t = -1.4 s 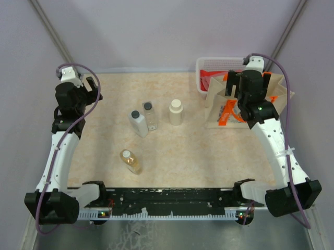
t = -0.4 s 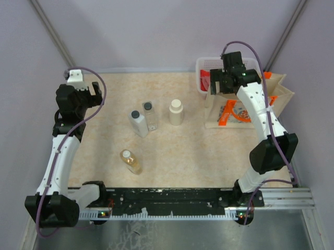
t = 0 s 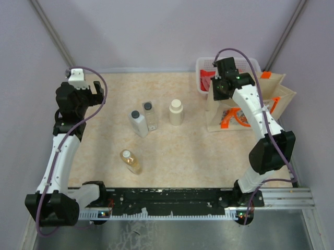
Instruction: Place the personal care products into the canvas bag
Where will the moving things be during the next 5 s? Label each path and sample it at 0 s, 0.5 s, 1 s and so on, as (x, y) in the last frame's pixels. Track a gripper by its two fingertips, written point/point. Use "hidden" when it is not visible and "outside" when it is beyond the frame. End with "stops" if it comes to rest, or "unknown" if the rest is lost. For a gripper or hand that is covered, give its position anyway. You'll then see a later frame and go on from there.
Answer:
canvas bag with orange handles: (248, 102) (230, 116) (212, 130) (198, 139) (198, 140) stops
cream round bottle: (176, 112) (176, 112) (176, 112) hidden hidden (176, 112) (176, 112) (176, 112) (176, 112) (176, 112) (167, 93)
robot's left gripper: (83, 90)/(103, 90) (86, 83)/(106, 84) (89, 81)/(108, 82) (100, 79)/(119, 83) (132, 68)/(147, 75) (148, 80)/(160, 88) (167, 89)/(176, 99) (173, 97)/(180, 108) (174, 104)/(181, 116) (176, 107)/(182, 116) (171, 100)/(178, 109)
robot's right gripper: (216, 99)/(216, 99) (197, 119)/(197, 119) (176, 148)/(176, 148) (169, 152)/(177, 143) (188, 108)/(207, 101) (206, 106)/(228, 99) (211, 108)/(232, 101) (215, 110)/(236, 103) (216, 110)/(237, 104) (216, 113)/(236, 107) (217, 115)/(236, 109)

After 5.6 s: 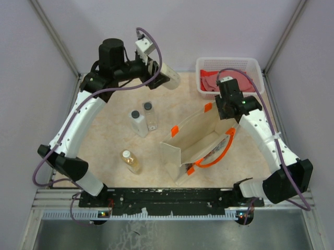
canvas bag with orange handles: (199, 142) (199, 142) (199, 142) (202, 140) (206, 140) (208, 140) stops
cream round bottle: (166, 75) (190, 97) (207, 116) (210, 121) hidden hidden hidden hidden (208, 142) stops
robot's left gripper: (161, 67)/(170, 78) (184, 85)/(186, 99) (208, 111)/(209, 124) (214, 118)/(215, 132) (215, 123)/(217, 138) (210, 136)/(211, 149) (211, 138)/(212, 151) (211, 133)/(212, 151) (203, 96)/(209, 119) (139, 74)/(156, 85) (140, 88)/(158, 92)
robot's right gripper: (225, 114)/(233, 112) (223, 111)/(231, 109) (224, 111)/(235, 108) (230, 109)/(244, 105) (235, 110)/(250, 107) (238, 117)/(253, 114) (238, 117)/(253, 115) (237, 117)/(252, 115) (237, 117)/(252, 114) (237, 113)/(253, 111) (238, 114)/(255, 112)

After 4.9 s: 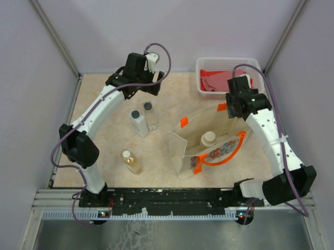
clear bottle with dark cap: (150, 116) (150, 116) (150, 116) (149, 116) (153, 112) (166, 87) (182, 97) (200, 124) (196, 137) (195, 145) (195, 147)
robot's left gripper: (142, 82)/(159, 89) (138, 99)/(156, 101) (139, 105)/(156, 106) (143, 111)/(155, 112) (147, 109)/(155, 110) (157, 73)/(165, 77) (174, 85)/(176, 93) (203, 114)/(201, 123) (198, 120)/(200, 129) (198, 127)/(199, 138) (201, 142)/(201, 152)

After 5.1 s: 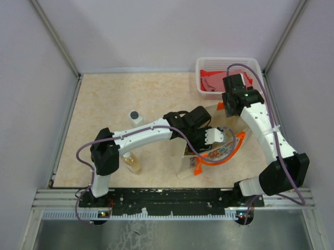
white bottle with dark cap: (138, 124) (138, 124) (138, 124) (138, 124) (138, 124) (138, 124) (138, 125) (141, 118) (165, 113) (191, 108) (196, 118)
robot's left gripper: (201, 143)/(201, 153) (208, 133)/(207, 152) (178, 78)/(189, 98) (128, 91)/(146, 95) (122, 118)/(140, 114) (130, 123)/(146, 115) (134, 121)/(141, 117) (136, 111)/(145, 109) (159, 66)/(165, 70) (189, 93)/(189, 101) (197, 108)/(199, 117)

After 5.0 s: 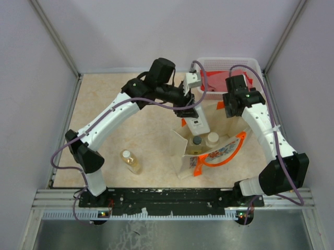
clear bottle with dark cap: (195, 147) (195, 147) (198, 156) stops
white bottle with dark cap: (196, 118) (193, 125) (195, 134) (197, 136) (196, 137) (196, 139) (196, 142) (197, 148) stops
robot's left gripper: (197, 108)/(199, 117) (193, 115)/(196, 124) (198, 124)/(199, 134) (198, 129)/(200, 138) (197, 126)/(200, 136) (199, 131)/(201, 140) (200, 127)/(202, 144) (180, 79)/(190, 98) (148, 88)/(165, 102) (126, 110)/(146, 118) (113, 153)/(133, 146)

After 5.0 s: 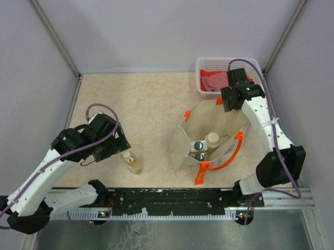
amber bottle with white cap: (131, 161) (131, 161) (131, 161) (134, 154) (146, 110) (181, 76) (208, 107) (208, 110) (209, 115) (215, 119) (216, 121)
robot's left gripper: (111, 155)/(130, 146) (114, 158)/(133, 149) (120, 161)/(137, 153) (126, 163)/(138, 157) (135, 120)/(146, 119) (179, 72)/(187, 80) (208, 97)/(209, 108) (211, 100)/(213, 112) (215, 109)/(216, 120) (222, 114)/(222, 125) (222, 117)/(222, 128)

